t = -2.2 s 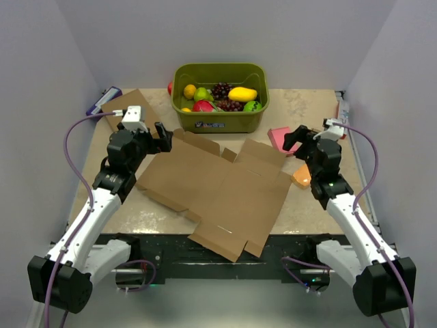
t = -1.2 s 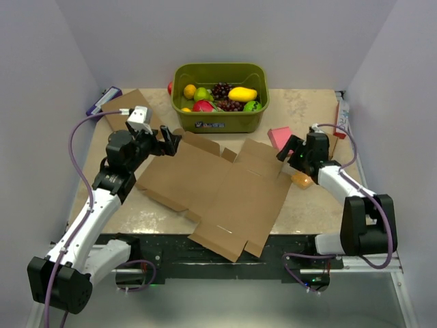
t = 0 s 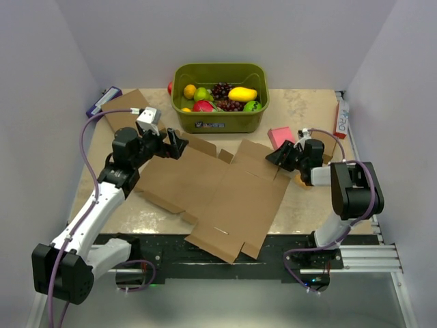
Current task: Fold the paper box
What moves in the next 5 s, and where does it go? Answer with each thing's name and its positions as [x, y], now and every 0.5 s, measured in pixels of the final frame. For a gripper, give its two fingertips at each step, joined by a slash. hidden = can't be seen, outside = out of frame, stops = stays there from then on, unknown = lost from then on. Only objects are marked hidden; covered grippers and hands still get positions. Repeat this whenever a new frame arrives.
large foldable cardboard box: [214, 191] [210, 190] [212, 178] [213, 184] [213, 198] [214, 195] [213, 193] [207, 175] [198, 162] [193, 155] [205, 147]
robot's left gripper: [167, 134]/[187, 140] [172, 134]/[191, 142] [186, 121]/[200, 136] [202, 79]/[211, 107] [218, 99]/[222, 124] [220, 115]/[221, 130] [225, 128]/[225, 129] [219, 122]/[219, 122] [169, 105]/[169, 105] [159, 105]/[159, 105] [156, 105]/[156, 105]
robot's right gripper: [266, 156]/[274, 160] [266, 153]/[267, 153] [260, 125]/[261, 125] [240, 109]/[240, 109] [230, 127]/[230, 127] [231, 127]/[231, 127] [231, 127]/[231, 126] [237, 119]/[254, 106] [256, 117]/[278, 115] [259, 135]/[281, 134] [255, 157]/[274, 158]

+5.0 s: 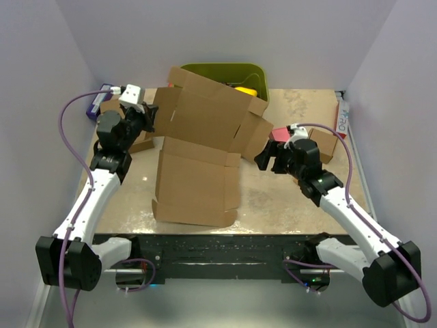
large foldable cardboard box: [205, 147] [210, 156] [221, 165] [222, 166] [225, 168] [228, 169] [227, 173] [225, 178] [225, 180] stops
robot's left gripper: [156, 106]/[156, 106] [162, 120]/[162, 120] [182, 128]/[182, 128] [184, 133]/[184, 133] [186, 135]/[186, 135] [188, 137]/[188, 137] [188, 136]/[188, 136] [188, 135]/[188, 135] [189, 135]/[189, 135] [190, 142]/[190, 142] [191, 144]/[191, 144]
robot's right gripper: [255, 158]/[274, 159] [245, 151]/[262, 153] [246, 126]/[248, 137] [250, 119]/[248, 138] [255, 111]/[250, 131] [256, 110]/[252, 129] [255, 114]/[253, 121] [254, 126]/[253, 128] [257, 122]/[258, 138] [251, 120]/[249, 140] [258, 119]/[251, 141]

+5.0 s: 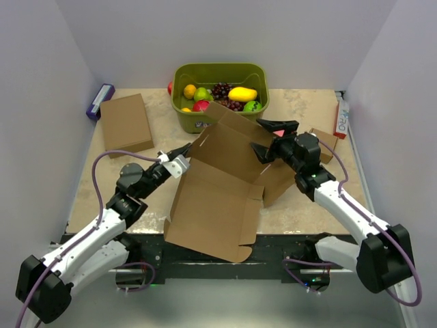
large foldable cardboard box: [225, 182] [224, 182] [223, 181] [221, 184] [219, 187] [222, 190] [234, 192] [242, 190] [246, 186] [249, 185] [251, 185]
robot's left gripper: [191, 144]/[191, 144] [191, 145]/[191, 145] [191, 145]/[191, 145] [190, 144]/[190, 144] [191, 144]/[191, 144] [192, 145]/[192, 145] [185, 152]/[185, 152] [181, 149]/[181, 149] [174, 133]/[189, 141] [196, 125]/[211, 133] [203, 138]/[217, 143]
robot's right gripper: [257, 120]/[251, 142] [257, 117]/[251, 139] [250, 120]/[247, 137] [248, 125]/[247, 135] [246, 136]/[245, 143] [245, 134]/[245, 137] [245, 134]/[244, 135] [245, 136]/[245, 137] [249, 134]/[248, 135] stops

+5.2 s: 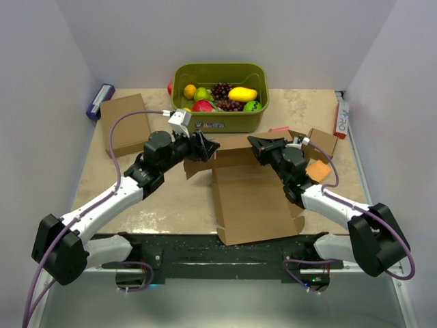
robot's left gripper: [204, 139]/[219, 144] [207, 151]/[221, 154] [220, 150]/[233, 154] [223, 149]/[235, 155] [225, 174]/[234, 185] [227, 204]/[231, 211] [222, 210]/[226, 215] [217, 204]/[229, 214] [200, 173]/[216, 185] [159, 149]/[179, 149] [166, 150]/[184, 148]

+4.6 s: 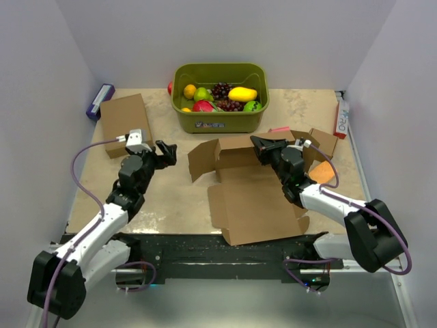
large foldable cardboard box: [255, 185] [256, 185] [257, 185] [260, 186] [264, 188] [268, 189] [270, 190] [268, 191] [265, 190] stops
orange sponge block: [321, 173] [322, 173] [322, 174] [322, 174] [322, 174] [322, 174] [322, 174] [323, 175] [325, 177] [327, 178] [329, 178]
robot's left gripper: [155, 147]/[175, 145] [170, 151]/[187, 149] [188, 151]/[205, 154] [197, 154]/[213, 159] [203, 156]/[218, 162] [210, 166]/[225, 176] [215, 169]/[230, 180] [217, 166]/[235, 175] [212, 162]/[232, 169] [217, 159]/[234, 168] [222, 159]/[233, 165]
robot's right gripper: [251, 137]/[251, 138] [251, 137]/[251, 138] [251, 138]/[251, 139] [251, 138]/[251, 139] [252, 139]/[252, 140] [255, 142]/[255, 143] [257, 143]/[257, 144] [258, 143]/[258, 144] [259, 143]/[259, 144] [260, 145]/[260, 146] [262, 146]/[262, 147]

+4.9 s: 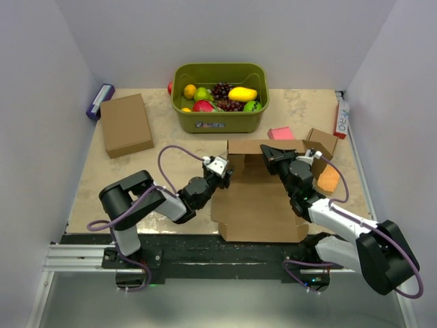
robot's left gripper: [221, 158]/[233, 165] [215, 158]/[233, 169] [217, 151]/[234, 165] [225, 144]/[239, 158] [224, 143]/[238, 154] [226, 144]/[236, 151] [226, 145]/[231, 148] [224, 144]/[227, 146] [223, 143]/[226, 145] [220, 142]/[226, 146] [212, 144]/[231, 157]

